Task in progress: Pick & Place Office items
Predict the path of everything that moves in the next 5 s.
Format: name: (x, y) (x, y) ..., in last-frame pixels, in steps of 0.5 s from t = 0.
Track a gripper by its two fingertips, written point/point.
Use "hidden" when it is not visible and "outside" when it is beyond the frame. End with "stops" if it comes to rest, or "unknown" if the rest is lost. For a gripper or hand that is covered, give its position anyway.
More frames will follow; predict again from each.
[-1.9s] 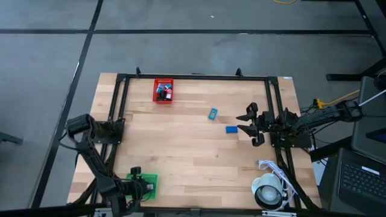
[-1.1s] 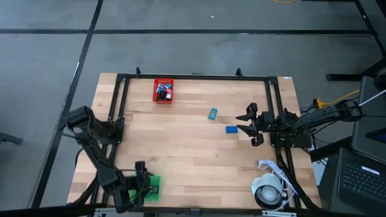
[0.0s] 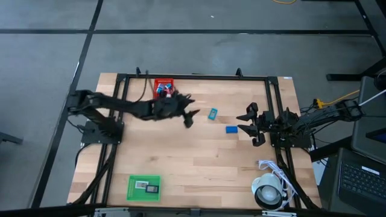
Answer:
teal eraser: (213, 114) (213, 114) (213, 114) hidden hidden hidden hidden hidden (195, 139) (162, 168) (145, 183)
robot's left gripper: (195, 101)/(200, 110) (205, 94)/(210, 100) (209, 97)/(216, 104) (209, 105)/(218, 110) (210, 110)/(218, 115) (212, 110)/(220, 115) (212, 114)/(215, 118) (216, 115)/(219, 121) (195, 130)/(198, 137) (163, 167)/(166, 173) (143, 182)/(145, 187)
robot's right gripper: (238, 125)/(237, 118) (234, 104)/(238, 98) (233, 102)/(237, 96) (230, 113)/(233, 105) (231, 123)/(232, 115) (231, 122)/(233, 114) (231, 120)/(233, 112) (231, 120)/(233, 112) (231, 121)/(233, 113) (231, 120)/(233, 112) (232, 116)/(234, 108)

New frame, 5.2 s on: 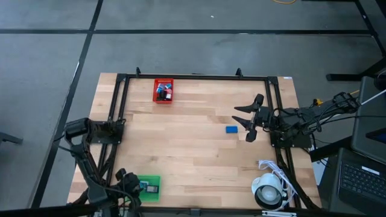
dark blue eraser: (232, 130) (232, 130) (232, 130) (232, 130) (232, 130) (232, 130) (232, 129) (230, 128) (223, 132) (199, 155) (175, 172)
robot's left gripper: (140, 183)/(143, 189) (150, 170)/(156, 181) (185, 143)/(190, 153) (216, 126)/(218, 135) (223, 125)/(225, 134) (226, 119)/(228, 128) (234, 125)/(235, 134) (235, 128)/(236, 133) (233, 131)/(231, 137) (206, 151)/(205, 158) (178, 171)/(179, 178)
robot's right gripper: (232, 116)/(234, 108) (232, 117)/(234, 109) (232, 117)/(234, 108) (232, 122)/(233, 113) (249, 120)/(250, 111) (253, 134)/(252, 125) (253, 135)/(252, 125) (253, 135)/(252, 125) (253, 137)/(252, 127) stops

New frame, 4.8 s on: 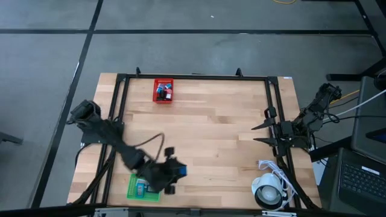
dark blue eraser: (179, 171) (168, 172) (159, 177) (153, 181) (151, 185) (149, 188) stops
robot's left gripper: (187, 166)/(187, 173) (175, 167)/(176, 175) (167, 179)/(167, 186) (159, 177)/(159, 183) (160, 177)/(159, 189) (159, 178)/(159, 183) (154, 175)/(155, 180) (161, 202)/(159, 208) (177, 182)/(175, 186) (164, 158)/(162, 162) (154, 147)/(153, 152)
robot's right gripper: (254, 139)/(252, 130) (254, 143)/(252, 134) (254, 143)/(252, 134) (253, 145)/(250, 135) (252, 145)/(249, 136) (251, 143)/(249, 134) (255, 152)/(251, 143) (263, 149)/(259, 140) (272, 149)/(266, 141) (269, 144)/(264, 136) (258, 147)/(255, 139)

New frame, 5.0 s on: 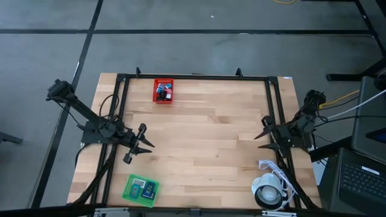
robot's left gripper: (154, 147)/(153, 152) (155, 147)/(153, 152) (156, 146)/(154, 150) (156, 146)/(155, 150) (152, 142)/(150, 146) (147, 128)/(146, 132) (149, 128)/(148, 132) (149, 137)/(148, 141) (149, 138)/(147, 142) (149, 139)/(147, 143) (146, 145)/(144, 148)
robot's right gripper: (258, 147)/(255, 139) (258, 158)/(253, 150) (265, 166)/(259, 159) (265, 166)/(259, 159) (262, 169)/(256, 163) (260, 170)/(254, 164) (260, 171)/(254, 165) (260, 171)/(254, 165) (260, 171)/(254, 165) (263, 170)/(257, 164) (267, 167)/(260, 161)

